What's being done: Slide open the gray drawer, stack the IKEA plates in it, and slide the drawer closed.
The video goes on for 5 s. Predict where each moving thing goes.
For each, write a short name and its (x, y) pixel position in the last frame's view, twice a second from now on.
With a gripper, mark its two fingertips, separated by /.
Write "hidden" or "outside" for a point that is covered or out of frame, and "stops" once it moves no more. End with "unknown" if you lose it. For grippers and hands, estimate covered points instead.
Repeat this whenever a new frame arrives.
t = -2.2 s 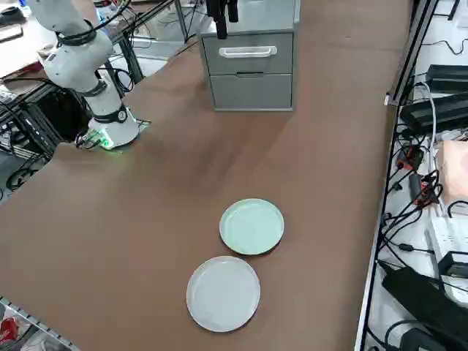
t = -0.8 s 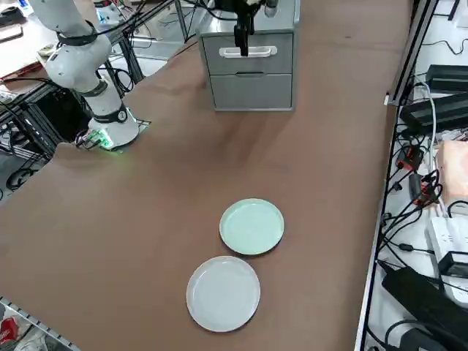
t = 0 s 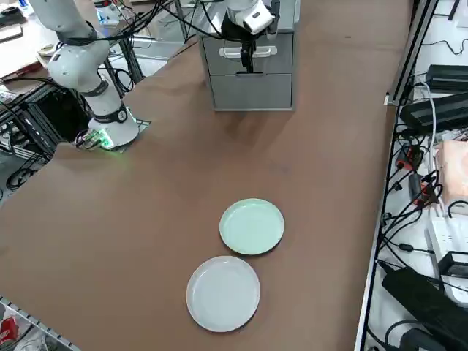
gray drawer with white handle: (249, 53) (249, 53) (249, 53) (248, 54) (248, 56) (247, 58) (245, 63) (242, 69) (241, 71) (240, 74) (239, 76)
gripper: (250, 71)/(254, 50) (251, 71)/(254, 49) (251, 72)/(253, 50) (252, 71)/(253, 49) (252, 76)/(253, 54) (252, 79)/(252, 56) (249, 96)/(249, 73) (244, 107)/(245, 83) (240, 118)/(241, 93) (238, 119)/(239, 94) (233, 117)/(238, 89)

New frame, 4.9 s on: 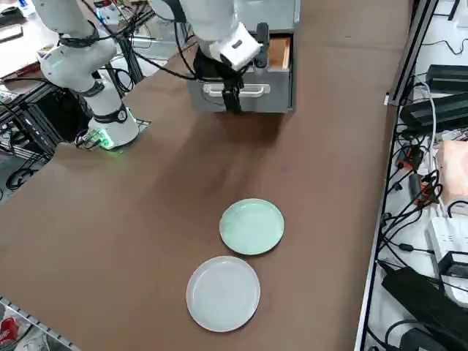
mint green plate: (252, 227) (252, 227) (252, 227) (252, 227) (252, 227) (254, 219) (258, 208) (262, 197) (256, 138) (250, 80) (246, 39)
gripper: (238, 114)/(240, 88) (214, 157)/(227, 128) (205, 221)/(226, 199) (207, 238)/(231, 225) (209, 247)/(231, 237) (215, 249)/(229, 242) (226, 243)/(226, 243) (233, 207)/(233, 207) (229, 127)/(229, 127) (223, 50)/(223, 50) (230, 45)/(230, 45)

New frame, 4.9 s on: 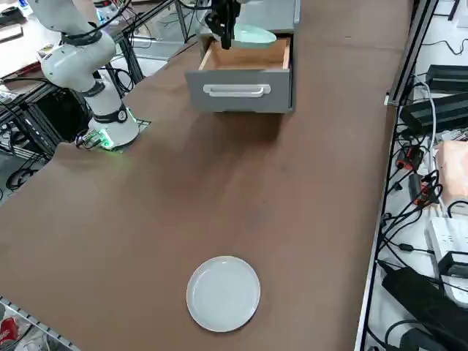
mint green plate: (245, 36) (247, 49) (250, 62) (251, 70) stops
gripper: (228, 45)/(228, 45) (233, 51)/(233, 51) (236, 59)/(236, 58) (235, 65)/(241, 57) (220, 61)/(233, 47) (193, 131)/(215, 112) (174, 222)/(203, 201) (173, 270)/(204, 254) (172, 290)/(203, 282) (172, 298)/(200, 294) (179, 298)/(199, 295)

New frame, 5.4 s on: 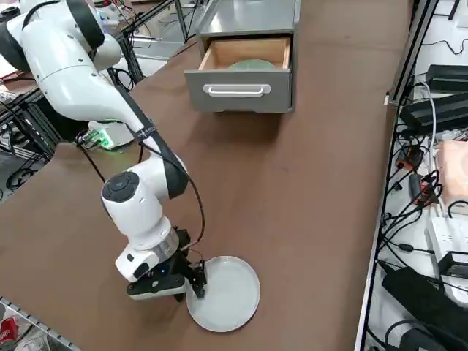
white plate: (223, 294) (229, 270) (234, 246) (242, 147) (249, 48) (234, 43) (232, 46) (236, 51) (247, 61) (250, 66) (252, 69)
gripper: (182, 299)/(200, 296) (192, 297)/(193, 297) (198, 251)/(198, 251) (199, 158)/(199, 158) (224, 69)/(224, 69) (223, 48)/(223, 48) (221, 53)/(221, 53) (232, 60)/(232, 60) (241, 63)/(241, 63) (243, 68)/(247, 58) (240, 64)/(248, 48)

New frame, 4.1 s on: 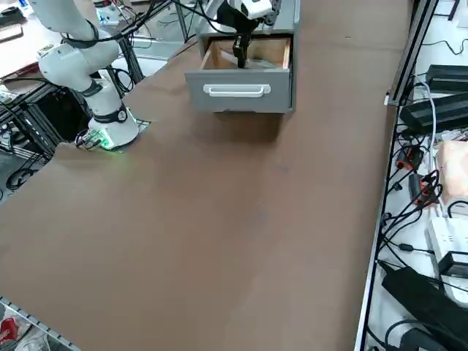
gray drawer with white handle: (239, 76) (239, 76) (239, 76) (239, 76) (240, 74) (242, 71) (244, 66) (246, 60) (249, 53) stops
gripper: (242, 65)/(242, 64) (243, 68)/(249, 55) (237, 68)/(244, 52) (228, 104)/(229, 95) (239, 115)/(239, 114) (249, 99)/(249, 99) (251, 86)/(251, 85) (253, 74)/(253, 74) (257, 63)/(257, 63) (259, 62)/(260, 61) (262, 63)/(265, 54)

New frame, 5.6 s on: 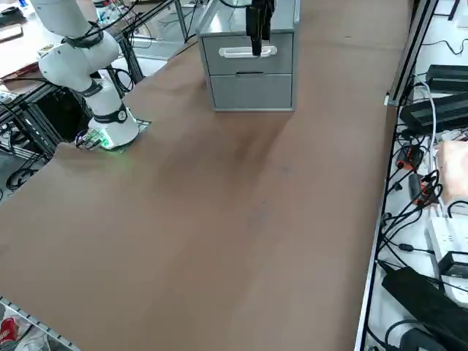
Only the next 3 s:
gripper: (256, 55)/(266, 40) (240, 46)/(251, 30) (228, 50)/(242, 34) (219, 52)/(233, 36) (222, 44)/(235, 26) stops

